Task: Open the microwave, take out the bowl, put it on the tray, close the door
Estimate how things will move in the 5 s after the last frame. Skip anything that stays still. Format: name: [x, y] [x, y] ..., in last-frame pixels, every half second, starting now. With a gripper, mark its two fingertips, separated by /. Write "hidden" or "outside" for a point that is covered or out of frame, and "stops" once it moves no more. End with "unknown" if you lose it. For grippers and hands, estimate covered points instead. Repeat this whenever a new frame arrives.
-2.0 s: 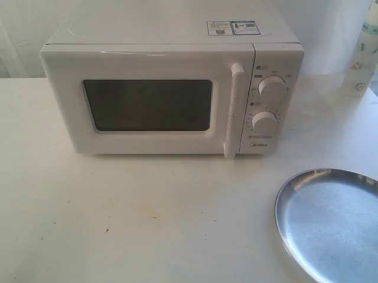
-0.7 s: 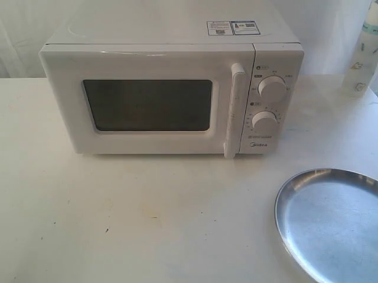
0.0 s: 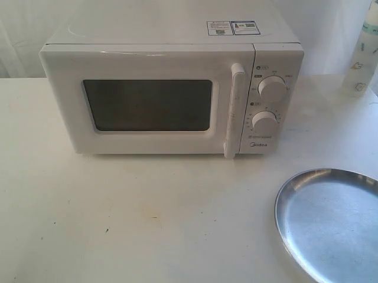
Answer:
black robot gripper: outside outside outside [270, 137]/[276, 128] [242, 136]/[256, 123] [220, 135]/[240, 120] [223, 130]/[239, 123] [223, 130]/[239, 122] [223, 131]/[239, 122] [225, 131]/[239, 122] [228, 129]/[237, 119]

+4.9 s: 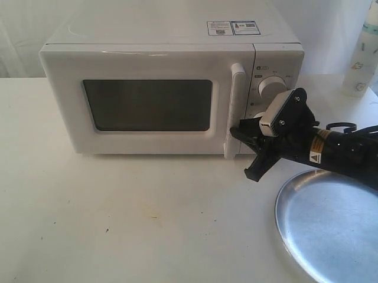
white microwave door: [150, 99] [150, 99] [150, 99] [150, 99] [150, 99] [150, 99] [149, 103] [148, 108] [148, 110] [145, 124] [110, 155]
black robot gripper: [231, 131]/[240, 123] [216, 120]/[227, 103] [216, 104]/[234, 83] [225, 97]/[248, 81] [221, 98]/[243, 88] [220, 92]/[242, 84] [218, 98]/[235, 89] [213, 114]/[224, 101] [212, 118]/[222, 105] [210, 157]/[218, 135] [202, 145]/[206, 133]

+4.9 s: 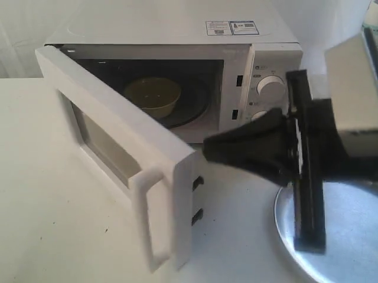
white microwave door: [126, 149] [47, 180] [41, 175] [37, 171] [37, 171] [37, 171] [37, 171] [37, 171] [37, 171] [66, 167] [136, 119]
cream bowl: [152, 98] [152, 98] [142, 95] [133, 93] hidden hidden [358, 190] stops
black robot gripper: [204, 152]/[205, 143] [193, 115]/[211, 92] [164, 104]/[179, 86] [164, 110]/[176, 97] [266, 170]/[272, 162] [298, 181]/[304, 174] [330, 192]/[337, 186] [257, 152]/[275, 141] [96, 105]/[108, 94] [21, 113]/[30, 104] [94, 96]/[102, 89]

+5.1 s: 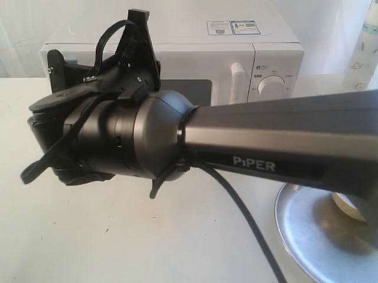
black robot gripper: [121, 94]/[130, 88] [139, 59]/[148, 53] [230, 74]/[241, 66] [304, 157]/[314, 150] [369, 274]/[377, 268] outside outside outside outside outside outside

